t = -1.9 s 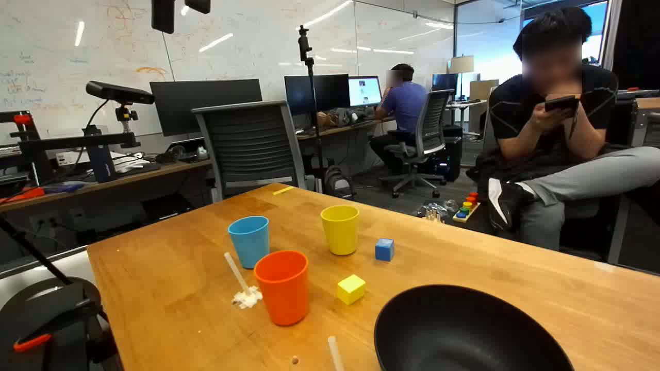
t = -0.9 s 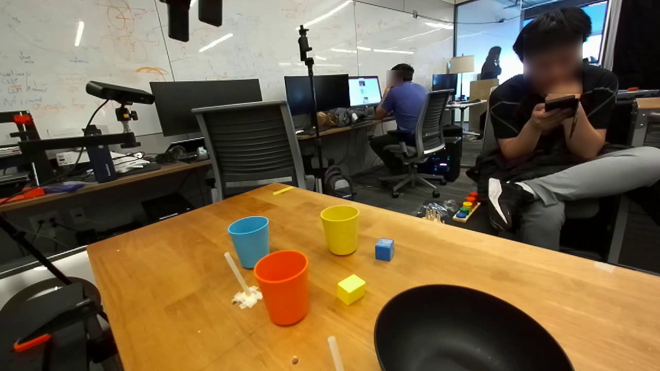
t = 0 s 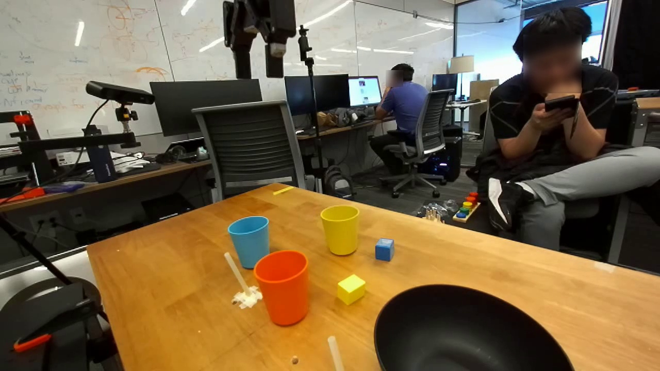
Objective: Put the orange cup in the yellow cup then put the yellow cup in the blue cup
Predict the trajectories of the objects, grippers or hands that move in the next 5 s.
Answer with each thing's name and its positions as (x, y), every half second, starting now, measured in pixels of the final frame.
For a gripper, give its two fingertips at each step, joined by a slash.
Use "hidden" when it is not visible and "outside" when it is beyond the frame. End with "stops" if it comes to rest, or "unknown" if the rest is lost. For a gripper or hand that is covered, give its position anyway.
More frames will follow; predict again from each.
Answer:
orange cup: (283, 288) (283, 288) (283, 288) (283, 288) (283, 288) (283, 288) (283, 288) (282, 288) (284, 287) (290, 255) (309, 160)
gripper: (275, 78)/(246, 80) (284, 122)/(257, 117) (284, 158)/(262, 147) (277, 204)/(258, 186) (279, 242)/(260, 219) (283, 260)/(264, 237) (279, 270)/(261, 250) (271, 270)/(265, 262) (271, 268)/(270, 267) (279, 239)/(278, 238) (299, 142)/(298, 142)

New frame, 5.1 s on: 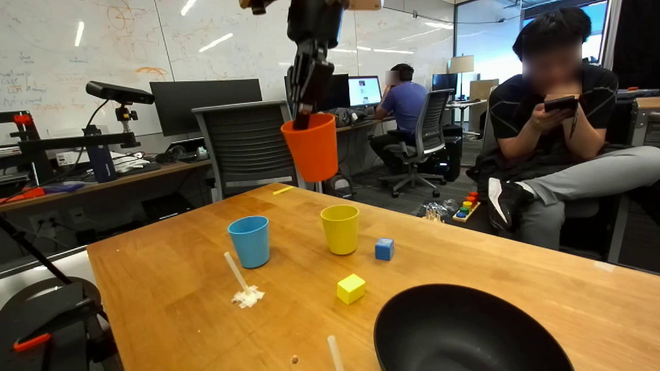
orange cup: (311, 146) (342, 107) (349, 116) (345, 135) (336, 160) (335, 180) (340, 194) (339, 206) (340, 221) (342, 227) (343, 228)
gripper: (301, 131)/(300, 130) (332, 91)/(330, 91) (342, 98)/(341, 98) (337, 122)/(336, 121) (326, 147)/(325, 146) (324, 166)/(323, 165) (331, 179)/(330, 179) (328, 189)/(327, 188) (330, 209)/(329, 209) (340, 221)/(329, 213) (353, 218)/(332, 206)

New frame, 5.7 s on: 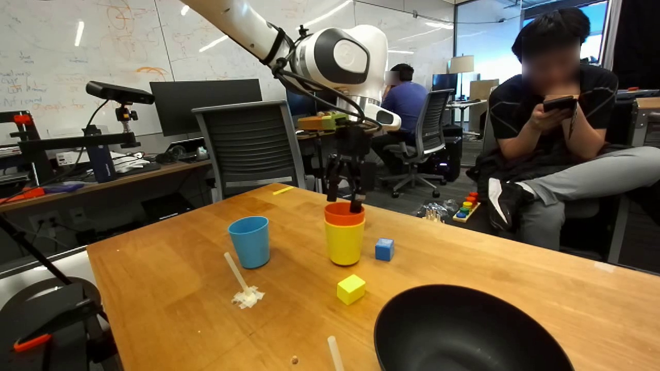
orange cup: (344, 230) (348, 232) (351, 234) (351, 236) (351, 236) (350, 236) (348, 237) (346, 238) (331, 233) (290, 213) (252, 196)
yellow cup: (344, 239) (348, 242) (352, 244) (352, 245) (352, 245) (351, 246) (349, 247) (348, 249) (333, 244) (292, 225) (254, 207)
gripper: (354, 212)/(333, 203) (342, 217)/(320, 208) (352, 224)/(337, 218) (349, 220)/(325, 212) (348, 222)/(324, 214) (350, 228)/(335, 223) (343, 229)/(341, 228) (341, 232)/(339, 231) (323, 223)/(320, 223) (281, 203)/(278, 202) (237, 186)/(235, 186)

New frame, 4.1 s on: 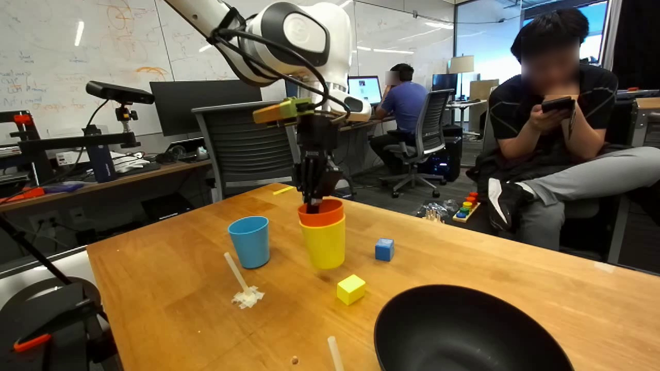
orange cup: (323, 229) (279, 207) (242, 192) (237, 192) (238, 198) (239, 208) (241, 219) (245, 221) (250, 222) stops
yellow cup: (325, 240) (281, 219) (244, 203) (240, 201) (241, 207) (241, 219) (243, 229) (247, 230) stops
gripper: (313, 219)/(311, 218) (267, 198)/(265, 197) (231, 184)/(228, 183) (223, 184)/(220, 183) (226, 191)/(223, 191) (227, 202)/(224, 202) (228, 214)/(225, 214) (233, 217)/(230, 217) (246, 220)/(231, 218) (254, 218)/(222, 215) (245, 209)/(211, 207)

